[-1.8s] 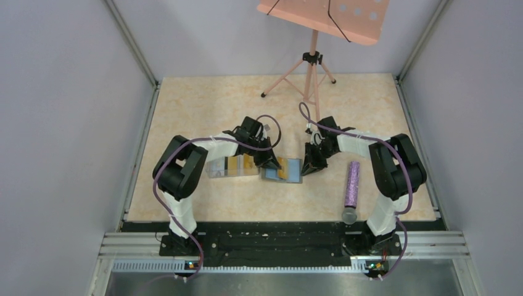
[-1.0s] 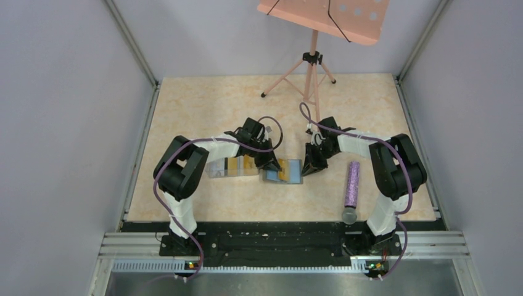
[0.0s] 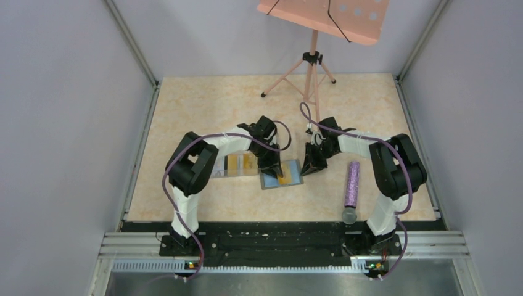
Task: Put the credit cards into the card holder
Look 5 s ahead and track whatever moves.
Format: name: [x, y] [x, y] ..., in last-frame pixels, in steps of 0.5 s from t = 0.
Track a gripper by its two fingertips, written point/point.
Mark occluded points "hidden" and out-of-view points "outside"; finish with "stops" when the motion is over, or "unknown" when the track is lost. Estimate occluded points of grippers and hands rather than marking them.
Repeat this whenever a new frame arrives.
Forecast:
gold credit card: [284, 173] [289, 172] [291, 172] [289, 172] [288, 172] [288, 172] [288, 172] [289, 172] [290, 173] [296, 175] [297, 175]
clear plastic box of cards: [233, 164] [233, 164] [233, 164] [233, 164] [233, 164] [233, 163] [230, 163] [231, 162] [234, 160] [244, 156] [246, 158]
silver credit card: [217, 167] [217, 167] hidden [217, 167] [217, 167] [216, 167] [214, 167] [215, 166] [218, 165] [229, 162] [232, 165]
robot's left gripper: [278, 177]/[282, 176] [284, 175]/[289, 174] [286, 174]/[295, 173] [276, 166]/[289, 165] [248, 156]/[259, 150] [213, 164]/[225, 158] [205, 169]/[219, 163] [201, 173]/[212, 169] [209, 171]/[209, 171] [220, 170]/[220, 170] [219, 169]/[227, 164]
robot's right gripper: [302, 174]/[302, 174] [301, 175]/[301, 175] [302, 174]/[303, 174] [297, 164]/[304, 165] [281, 158]/[289, 158] [264, 163]/[272, 163] [257, 159]/[264, 159] [251, 154]/[257, 153] [249, 148]/[256, 148] [253, 141]/[264, 139] [252, 139]/[264, 137]

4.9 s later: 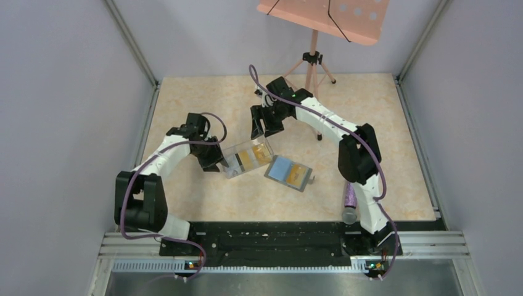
robot's left gripper: [219, 170]/[227, 166] [218, 168]/[223, 165] [222, 168]/[223, 167] [224, 167]/[224, 167] [225, 167]/[225, 167] [226, 167]/[226, 167] stops
robot's right gripper: [252, 139]/[264, 137] [244, 143]/[253, 142] [239, 165]/[245, 163] [235, 168]/[241, 167] [232, 168]/[237, 167] [227, 169]/[230, 169] [234, 164]/[240, 163] [237, 160]/[243, 159] [238, 163]/[244, 162] stops

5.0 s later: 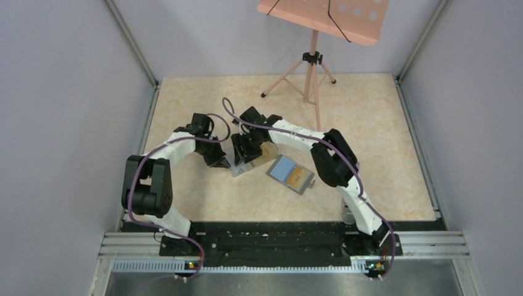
clear plastic box of cards: [252, 157] [252, 157] [250, 158] [248, 159] [250, 161] [250, 160] [235, 162] [229, 161] stops
silver credit card: [237, 164] [237, 164] [235, 165] [235, 166] [237, 167] [237, 167] [234, 149] [241, 137] stops
robot's left gripper: [229, 166]/[229, 166] [229, 166]/[229, 166] [228, 168]/[228, 168] [225, 170]/[225, 170] [228, 169]/[228, 169] [227, 169]/[227, 169] [211, 171]/[211, 171] [202, 163]/[211, 158] [229, 138]/[234, 133] [242, 133]/[242, 133] [242, 134]/[242, 134]
robot's right gripper: [237, 165]/[245, 163] [238, 165]/[241, 165] [240, 166]/[240, 166] [234, 166]/[235, 166] [229, 170]/[232, 170] [234, 169]/[234, 169] [233, 152]/[233, 152] [244, 140]/[244, 140] [243, 139]/[243, 139] [243, 138]/[244, 139] [246, 135]/[250, 138]

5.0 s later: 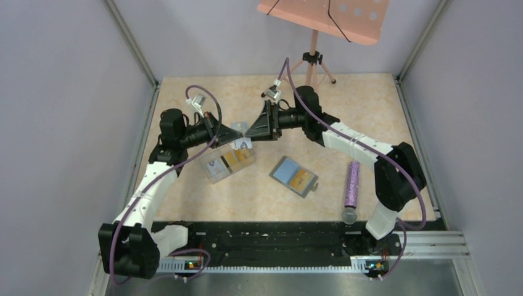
silver credit card: [241, 136] [242, 134] [243, 136] [241, 137] [238, 138] [235, 139] [235, 138] [235, 139] [234, 140] [226, 146] [232, 141]
robot's left gripper: [242, 134]/[242, 134] [242, 132]/[242, 132] [240, 143]/[242, 140] [230, 149]/[237, 145] [224, 156]/[233, 150] [233, 150]/[237, 146] [236, 148]/[236, 148] [233, 149]/[233, 149] [231, 150]/[231, 150] [223, 157]/[223, 157] [234, 147]/[234, 147]

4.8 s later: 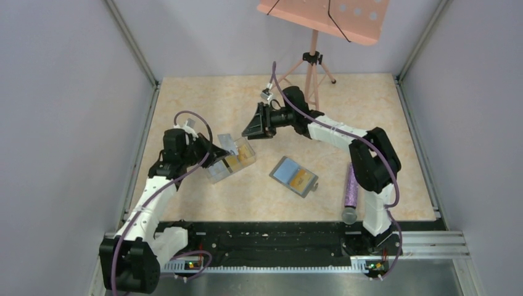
silver credit card: [228, 145] [239, 134] [253, 137] [267, 140] [281, 143] [293, 142] [311, 150] [326, 165] [327, 176] [322, 169] [328, 158]
robot's left gripper: [228, 153]/[228, 153] [238, 143]/[238, 143] [231, 150]/[238, 144] [224, 148]/[234, 144] [222, 143]/[233, 146] [241, 148]/[253, 150] [271, 152]/[287, 152] [271, 164]/[287, 162] [277, 171]/[291, 169] [275, 180]/[285, 178] [271, 185]/[281, 183]
robot's right gripper: [242, 134]/[247, 137] [241, 133]/[243, 136] [244, 132]/[244, 132] [270, 131]/[270, 131] [287, 144]/[287, 144] [293, 141]/[293, 141] [313, 150]/[313, 150] [327, 164]/[327, 164] [332, 179]/[332, 179] [323, 170]/[323, 170] [331, 158]/[331, 158]

